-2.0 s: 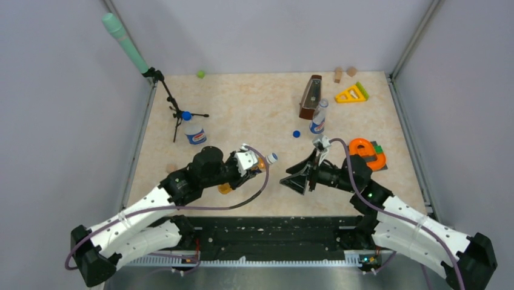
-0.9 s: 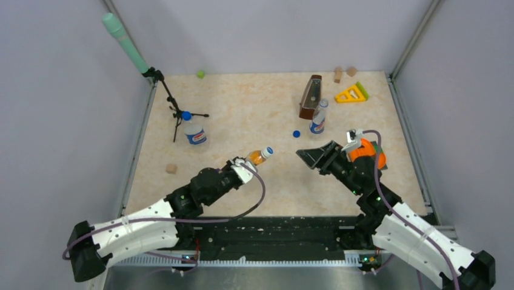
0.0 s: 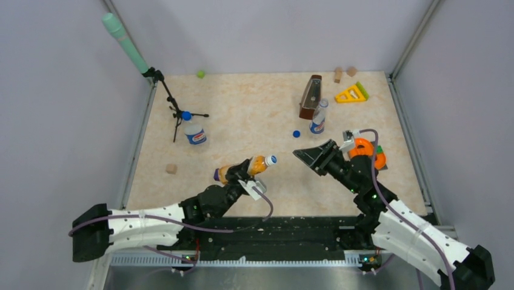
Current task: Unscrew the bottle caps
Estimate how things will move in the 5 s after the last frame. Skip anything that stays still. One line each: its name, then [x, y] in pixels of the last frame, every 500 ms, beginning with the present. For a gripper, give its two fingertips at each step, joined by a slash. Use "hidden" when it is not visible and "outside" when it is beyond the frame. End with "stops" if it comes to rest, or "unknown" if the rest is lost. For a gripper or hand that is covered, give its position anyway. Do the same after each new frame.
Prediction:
orange juice bottle: [244, 169] [243, 169] [243, 168] [243, 168] [246, 167] [248, 171] [244, 170] [238, 165] [233, 163] stops
robot's left gripper: [249, 160]/[254, 166] [246, 160]/[250, 165] [246, 159]/[250, 164] [247, 159]/[251, 164] [249, 160]/[253, 165] [253, 163]/[257, 169] [250, 163]/[254, 169] [244, 157]/[248, 163] [235, 154]/[241, 159] stops
robot's right gripper: [294, 151]/[300, 156] [278, 150]/[284, 154] [269, 155]/[275, 158] [268, 158]/[273, 159] [271, 159]/[274, 159] [278, 164]/[280, 162] [291, 161]/[295, 160] [291, 148]/[296, 148] [276, 142]/[280, 141] [275, 139]/[279, 139] [275, 136]/[279, 135]

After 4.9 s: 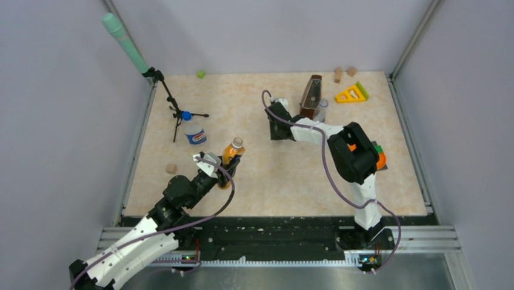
orange juice bottle: [230, 163] [232, 164] [238, 168] [246, 174] [250, 175] [252, 175] [270, 165] [294, 150] [317, 141] [329, 142] [327, 142]
robot's left gripper: [233, 154]/[239, 159] [235, 156]/[241, 160] [241, 159]/[246, 164] [253, 165]/[257, 171] [259, 169]/[262, 175] [260, 169]/[264, 175] [255, 158]/[267, 178] [231, 147]/[251, 161] [227, 147]/[248, 159] stops
robot's right gripper: [274, 136]/[279, 136] [270, 137]/[282, 135] [272, 147]/[281, 144] [271, 155]/[277, 148] [265, 161]/[271, 156] [266, 159]/[268, 156] [268, 159]/[271, 157] [294, 143]/[299, 141] [322, 130]/[328, 130] [333, 126]/[339, 127] [329, 127]/[335, 128]

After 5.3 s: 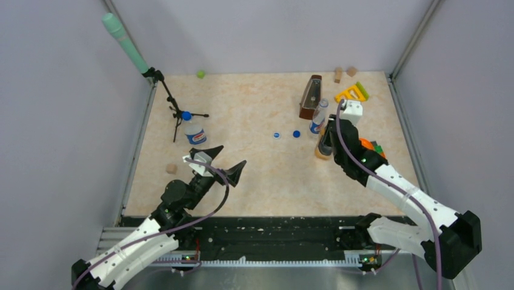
robot's left gripper: [224, 146]/[245, 160] [224, 146]/[245, 160] [215, 145]/[238, 154] [190, 147]/[215, 145] [165, 151]/[191, 142] [163, 143]/[187, 138] [178, 138]/[199, 138] [180, 134]/[201, 135] [184, 129]/[202, 133] [190, 124]/[200, 127] [198, 127]/[204, 130]
robot's right gripper: [328, 127]/[335, 128] [324, 128]/[337, 129] [322, 127]/[338, 129] [313, 128]/[329, 122] [273, 155]/[284, 143] [268, 159]/[279, 148] [264, 160]/[274, 150] [262, 161]/[272, 151] stops

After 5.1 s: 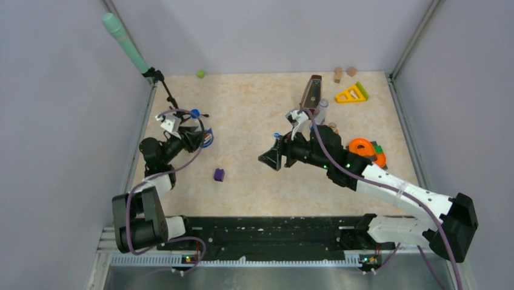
clear Pepsi bottle with blue cap: [202, 133] [226, 150] [249, 168] [253, 179] [252, 181] [251, 183] [251, 186] [251, 180] stops
robot's left gripper: [200, 127]/[206, 130] [241, 139]/[244, 147] [255, 163]/[256, 170] [258, 173]/[258, 180] [257, 174]/[258, 181] [255, 163]/[260, 182] [257, 162]/[261, 183] [259, 168]/[261, 189] [260, 167]/[261, 185] [259, 166]/[262, 186] [261, 173]/[262, 181]
robot's right gripper: [259, 158]/[270, 150] [264, 152]/[275, 146] [265, 154]/[275, 147] [263, 158]/[271, 151] [261, 161]/[267, 156] [264, 162]/[267, 159] [267, 164]/[270, 162] [271, 160]/[273, 157] stops

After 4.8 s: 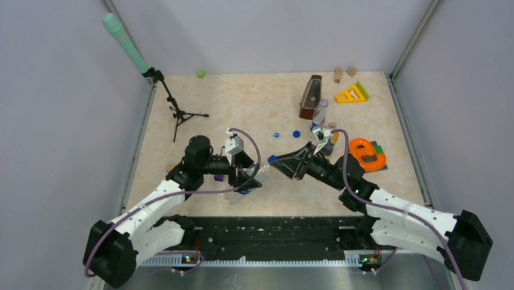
clear Pepsi bottle with blue cap: [250, 180] [250, 180] [245, 172] [243, 174] [241, 173] [241, 173] [241, 172] [241, 174] [244, 180] stops
robot's left gripper: [260, 167]/[262, 184] [260, 175]/[261, 181] [255, 168]/[257, 176] [256, 171]/[256, 179] [254, 169]/[255, 177] [254, 166]/[256, 175] [255, 168]/[256, 176] [255, 169]/[256, 178] [259, 179]/[259, 188] [259, 185]/[259, 193] [251, 170]/[253, 179]
robot's right gripper: [271, 161]/[273, 158] [271, 161]/[274, 159] [276, 169]/[283, 164] [277, 168]/[282, 164] [275, 169]/[280, 166] [274, 171]/[278, 168] [275, 169]/[279, 166] [276, 169]/[278, 167] [279, 178]/[280, 173] [280, 184]/[281, 175] [282, 171]/[287, 164]

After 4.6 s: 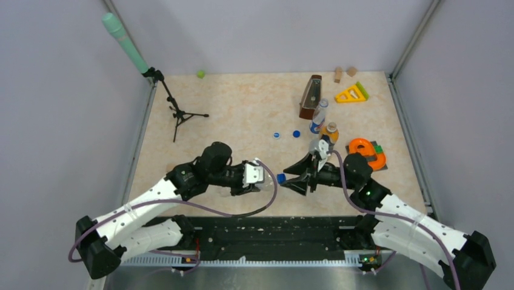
clear Pepsi bottle with blue cap: [246, 182] [244, 177] [242, 172] [242, 172] [242, 173] [242, 175] [245, 182] [241, 175] stops
robot's left gripper: [259, 182]/[259, 190] [250, 166]/[252, 174] [252, 162]/[254, 171] [253, 162]/[255, 170] [253, 163]/[255, 171] [255, 172]/[257, 181] [260, 184]/[260, 192] [253, 173]/[254, 181] [252, 164]/[255, 172] stops
robot's right gripper: [281, 182]/[283, 171] [280, 168]/[285, 164] [276, 162]/[280, 160] [274, 160]/[278, 159] [275, 160]/[277, 160] [275, 169]/[277, 166] [280, 181]/[281, 175] [283, 172]/[289, 164] [277, 163]/[284, 159] [273, 162]/[277, 159] [273, 163]/[276, 161]

